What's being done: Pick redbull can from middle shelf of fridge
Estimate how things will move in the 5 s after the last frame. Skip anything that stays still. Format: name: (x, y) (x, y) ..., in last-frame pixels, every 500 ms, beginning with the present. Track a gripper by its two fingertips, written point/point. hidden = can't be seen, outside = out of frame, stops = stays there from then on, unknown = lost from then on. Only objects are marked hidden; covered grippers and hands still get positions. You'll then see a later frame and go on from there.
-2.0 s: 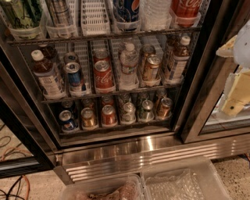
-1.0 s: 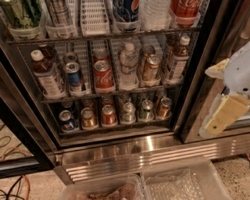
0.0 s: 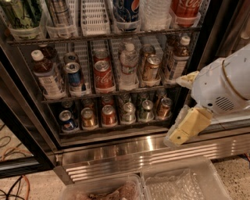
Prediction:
robot gripper with yellow fingers: (166, 144)/(176, 81) (156, 143)/(171, 83) (137, 141)/(160, 87) (122, 138)/(149, 85) (117, 138)/(145, 86) (98, 140)/(129, 91) (76, 138)/(114, 93) (60, 130)/(106, 90) (56, 126)/(103, 87) (53, 122)/(101, 85) (47, 123)/(94, 87)

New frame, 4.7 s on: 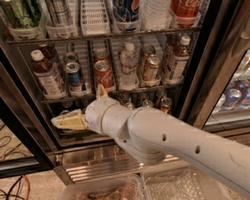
robot gripper with yellow fingers: (52, 121)/(100, 85) (45, 125)/(92, 89) (45, 120)/(88, 88) (48, 112)/(87, 85) (55, 102)/(81, 87) (58, 100)/(88, 83) (60, 97)/(89, 80) (61, 94)/(88, 78) (61, 89)/(86, 75) (61, 88)/(87, 75) (62, 86)/(88, 73)

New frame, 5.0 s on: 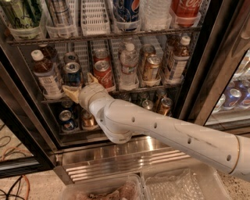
blue and silver Red Bull can: (75, 78) (75, 78) (76, 77) (77, 77) (77, 79) (77, 80) (76, 80) (74, 79) (73, 77) (76, 76) (78, 84)
robot gripper with yellow fingers: (62, 86)/(88, 73) (63, 83)/(89, 71) (65, 81)/(87, 71) (66, 80)/(84, 72) (66, 81)/(84, 73) (65, 81)/(83, 72) (64, 81)/(82, 71) (62, 80)/(81, 69) (61, 77)/(80, 67) (64, 77)/(83, 65) (66, 86)/(86, 73)

